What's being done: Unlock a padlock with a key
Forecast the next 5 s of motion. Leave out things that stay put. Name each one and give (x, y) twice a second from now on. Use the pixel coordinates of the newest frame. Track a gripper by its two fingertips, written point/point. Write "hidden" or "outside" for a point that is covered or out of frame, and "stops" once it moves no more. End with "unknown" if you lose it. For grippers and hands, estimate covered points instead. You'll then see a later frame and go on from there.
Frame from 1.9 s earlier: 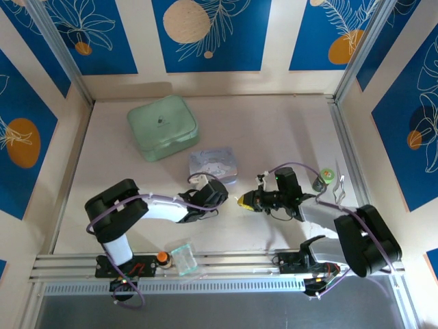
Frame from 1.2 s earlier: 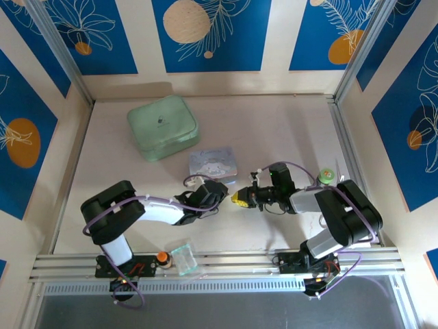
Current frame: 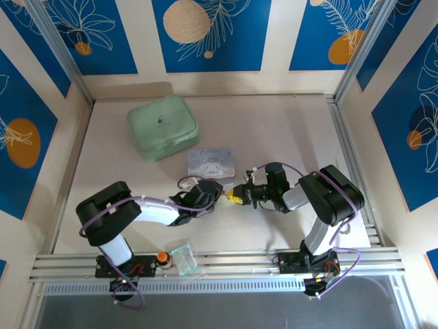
right gripper: (227, 196)/(228, 194) (226, 195)/(227, 192) (227, 194)/(228, 191) (225, 193)/(226, 189) (228, 196)/(229, 188) (231, 195)/(233, 190) (232, 197)/(232, 194) (228, 205)/(227, 200) (226, 205)/(224, 200) (225, 202)/(224, 199) (224, 200)/(224, 196)

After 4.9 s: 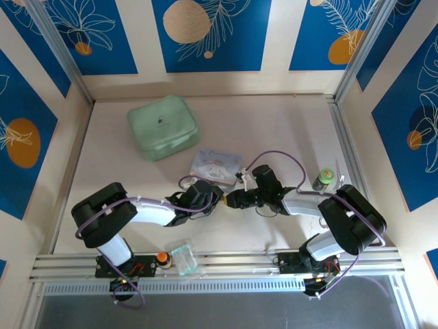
blue cartoon tin box: (216, 171) (211, 171) (209, 171) stops
small brass padlock: (220, 196) (216, 199) hidden hidden hidden hidden hidden hidden hidden hidden (204, 205)
small silver key: (223, 199) (219, 204) (212, 209) (204, 209) hidden hidden hidden hidden hidden hidden (198, 210)
left gripper: (221, 195)/(218, 199) (217, 198)/(214, 202) (212, 201)/(208, 204) (207, 200)/(203, 202) (208, 201)/(204, 201) (211, 202)/(207, 200) (211, 202)/(207, 200) (214, 205)/(210, 202) (212, 206)/(208, 203) (211, 209)/(205, 202) (215, 201)/(198, 197)
right gripper: (224, 202)/(223, 198) (226, 192)/(225, 189) (227, 185)/(227, 183) (227, 185)/(227, 183) (227, 185)/(227, 183) (228, 185)/(227, 183) (227, 185)/(227, 183) (229, 186)/(228, 184) (229, 188)/(228, 186) (230, 190)/(229, 187) (226, 199)/(226, 192)

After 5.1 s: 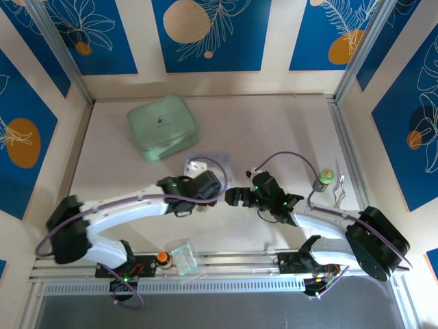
blue cartoon tin box: (208, 172) (208, 172) (208, 172) (208, 172) (210, 172) (214, 170) (217, 169) (218, 167) stops
small brass padlock: (204, 205) hidden hidden hidden (208, 204) (213, 202) (214, 199) (219, 194) (226, 188) (229, 187) (237, 189)
small silver key: (198, 210) hidden hidden hidden (204, 210) (209, 207) (209, 205) (215, 199) (223, 193) (226, 191) (234, 193)
left gripper: (216, 198)/(196, 196) (195, 188)/(174, 184) (191, 194)/(168, 189) (193, 194)/(171, 189) (198, 192)/(177, 186) (211, 188)/(193, 176) (224, 188)/(201, 171) stops
right gripper: (225, 201)/(225, 193) (196, 209)/(196, 199) (197, 210)/(196, 199) (200, 209)/(199, 202) (207, 208)/(207, 203) (213, 204)/(212, 200) (214, 202)/(214, 197) (219, 197)/(219, 193) (226, 191)/(226, 187) (228, 190)/(230, 186) (238, 192)/(239, 188)

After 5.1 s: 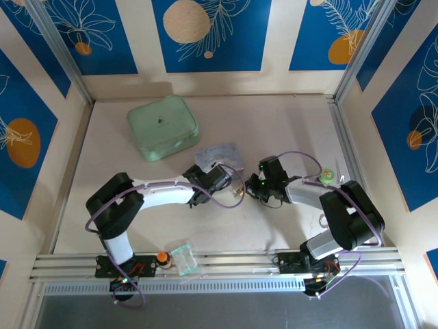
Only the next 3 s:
small brass padlock: (240, 189) (245, 194) (248, 196) (250, 197) stops
small silver key: (235, 194) (241, 201) (245, 203) (248, 205) stops
left gripper: (225, 186)/(202, 171) (215, 178)/(189, 164) (200, 173)/(171, 163) (185, 170)/(151, 162) (166, 168)/(129, 165) (148, 166)/(112, 167) (151, 163)/(115, 163)
right gripper: (241, 193)/(242, 188) (245, 197)/(245, 193) (245, 191)/(251, 188) (244, 182)/(258, 181) (254, 174)/(277, 173) (273, 163)/(305, 164) (275, 158)/(309, 161)

